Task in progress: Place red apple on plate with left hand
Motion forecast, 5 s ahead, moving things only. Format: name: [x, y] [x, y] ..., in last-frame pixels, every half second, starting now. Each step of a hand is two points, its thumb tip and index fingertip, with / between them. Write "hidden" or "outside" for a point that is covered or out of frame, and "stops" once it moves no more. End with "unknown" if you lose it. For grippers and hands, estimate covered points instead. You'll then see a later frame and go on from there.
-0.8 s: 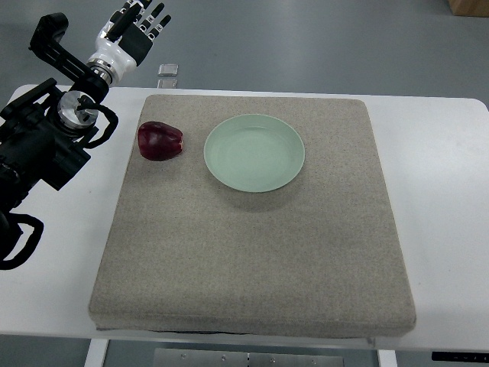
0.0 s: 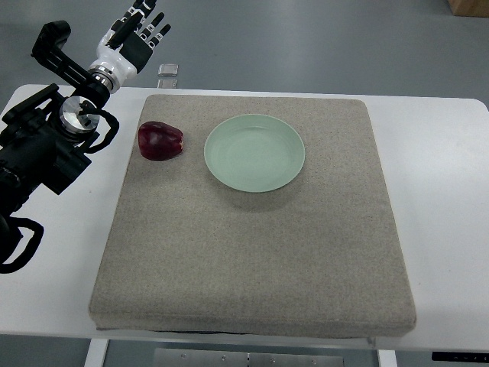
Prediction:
red apple: [160, 141] [160, 141] [160, 141] [160, 141] [160, 141] [160, 141] [160, 141] [161, 140] [161, 138] [167, 132] [197, 119]
black and white robot hand: [153, 2]/[141, 0] [157, 1]/[142, 1] [184, 18]/[167, 1] [196, 57]/[186, 21] [180, 117]/[191, 68] [168, 147]/[192, 100] [169, 157]/[194, 115] [168, 162]/[192, 124] [166, 159]/[186, 126] [170, 153]/[187, 123] [200, 141]/[217, 110]

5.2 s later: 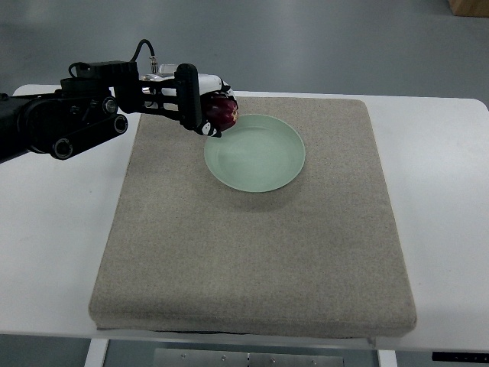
red apple: [217, 112] [241, 131] [248, 142] [251, 145] [248, 140] [242, 137] stops
black and white robot hand: [220, 135]/[237, 104] [243, 153]/[260, 123] [252, 166]/[272, 134] [253, 169]/[276, 130] [239, 155]/[263, 105] [220, 133]/[239, 79] [211, 87]/[207, 34] [184, 25]/[154, 6] [166, 6]/[139, 3] [161, 1]/[139, 1] [161, 1]/[140, 1]

